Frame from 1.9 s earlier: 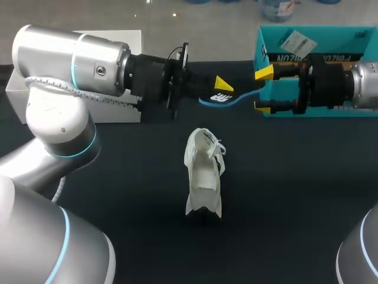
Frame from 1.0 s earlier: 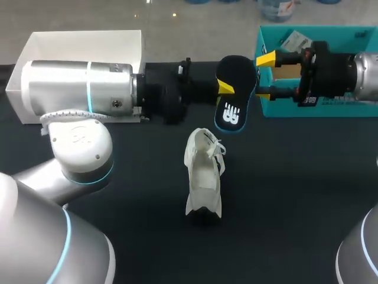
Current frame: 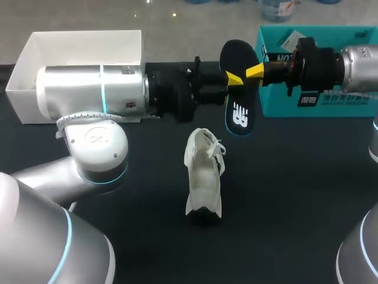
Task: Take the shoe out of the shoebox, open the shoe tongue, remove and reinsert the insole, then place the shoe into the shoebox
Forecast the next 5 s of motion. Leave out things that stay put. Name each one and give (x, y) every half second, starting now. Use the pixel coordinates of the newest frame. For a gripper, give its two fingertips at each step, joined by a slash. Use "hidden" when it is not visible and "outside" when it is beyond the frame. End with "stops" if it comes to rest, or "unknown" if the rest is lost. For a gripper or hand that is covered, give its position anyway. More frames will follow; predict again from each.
black insole with blue edge: (239, 85) (235, 96) (233, 100) (231, 101) stops
robot's left gripper: (241, 83)/(239, 92) (230, 52)/(216, 85) (232, 50)/(204, 75) (239, 41)/(204, 60) (242, 41)/(203, 53) (241, 50)/(200, 52) (251, 46)/(211, 50) (251, 38)/(211, 45) (224, 23)/(188, 43) (211, 32)/(179, 53) (207, 23)/(183, 51)
robot's right gripper: (246, 75)/(246, 76) (243, 86)/(243, 87) (237, 88)/(237, 89) (234, 87)/(234, 88) (235, 90)/(235, 91) (233, 89)/(234, 90) (233, 89)/(233, 90) (234, 89)/(234, 90) (237, 89)/(237, 90) (236, 90)/(236, 91) (235, 86)/(235, 88)

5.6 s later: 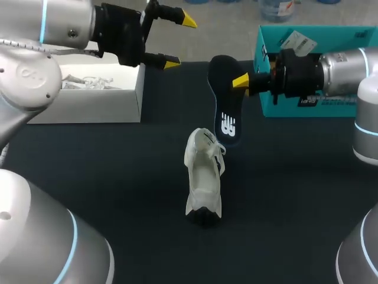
black insole with blue edge: (227, 98) (229, 88) (229, 81) (225, 81) (226, 82) (222, 81) (212, 79) (210, 76) stops
robot's left gripper: (194, 27)/(180, 59) (204, 40)/(193, 69) (212, 53)/(206, 75) (222, 63)/(219, 72) (222, 70)/(222, 73) (217, 70)/(217, 72) (206, 68)/(205, 70) (204, 65)/(203, 68) stops
robot's right gripper: (233, 85)/(233, 86) (238, 73)/(238, 75) (234, 69)/(234, 70) (231, 69)/(231, 70) (231, 70)/(231, 71) (232, 72)/(231, 81) (256, 89)/(263, 112) (288, 102)/(299, 126) (307, 102)/(318, 126) (303, 99)/(315, 122) (302, 98)/(314, 122)

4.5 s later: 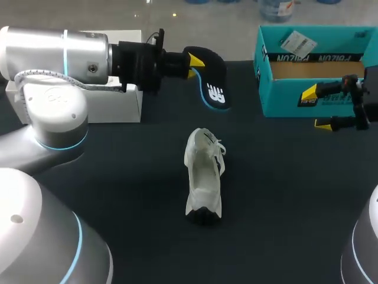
black insole with blue edge: (209, 77) (209, 77) (209, 78) (209, 78) (196, 92) (193, 102) (189, 140) (194, 171) (197, 182) (199, 180) (201, 179)
robot's left gripper: (203, 65)/(203, 68) (203, 66)/(203, 69) (203, 66)/(203, 69) (203, 67)/(203, 69) (193, 82)/(192, 84) (189, 91)/(189, 94) (182, 135)/(181, 138) (192, 163)/(191, 166) (190, 176)/(189, 178) (193, 175)/(192, 178) (198, 172)/(197, 174)

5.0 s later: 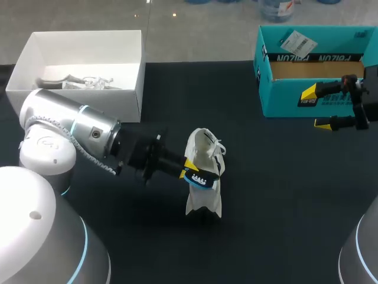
black insole with blue edge: (201, 179) (202, 177) (194, 174) (194, 174) (201, 183) (203, 185) (203, 183) (203, 182) (204, 181) (204, 180) (205, 176)
robot's left gripper: (198, 172)/(197, 174) (198, 171)/(197, 174) (190, 167)/(189, 170) (194, 171)/(193, 174) (200, 178)/(199, 181) (201, 180)/(201, 183) (200, 178)/(199, 180) (202, 175)/(202, 177) (202, 162)/(196, 184) (197, 177)/(196, 181) (200, 176)/(200, 177)

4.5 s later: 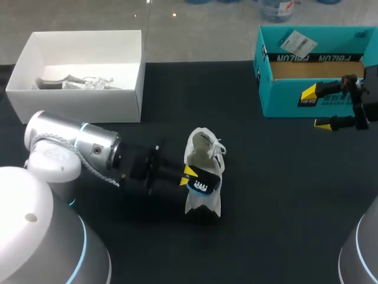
black insole with blue edge: (204, 180) (205, 176) (206, 172) (206, 171) stops
robot's left gripper: (197, 177)/(196, 181) (200, 176)/(200, 177) (206, 172)/(205, 175) (201, 167)/(197, 181) (205, 174)/(204, 180) (204, 179)/(203, 180) (208, 165)/(204, 178) (205, 179)/(204, 180) (205, 175)/(205, 177) (204, 164)/(201, 178) (201, 180)/(201, 180)

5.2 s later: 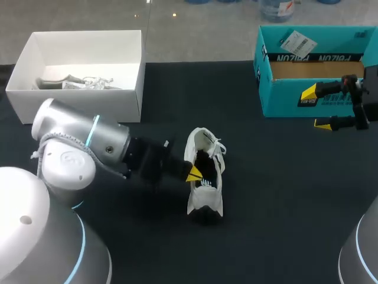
robot's left gripper: (201, 177)/(201, 178) (190, 166)/(190, 167) (193, 166)/(192, 166) (201, 178)/(201, 178) (200, 189)/(199, 189) (204, 197)/(204, 197) (207, 190)/(207, 190) (208, 198)/(207, 198) (206, 189)/(206, 189) (212, 185)/(212, 185) (209, 167)/(209, 167)

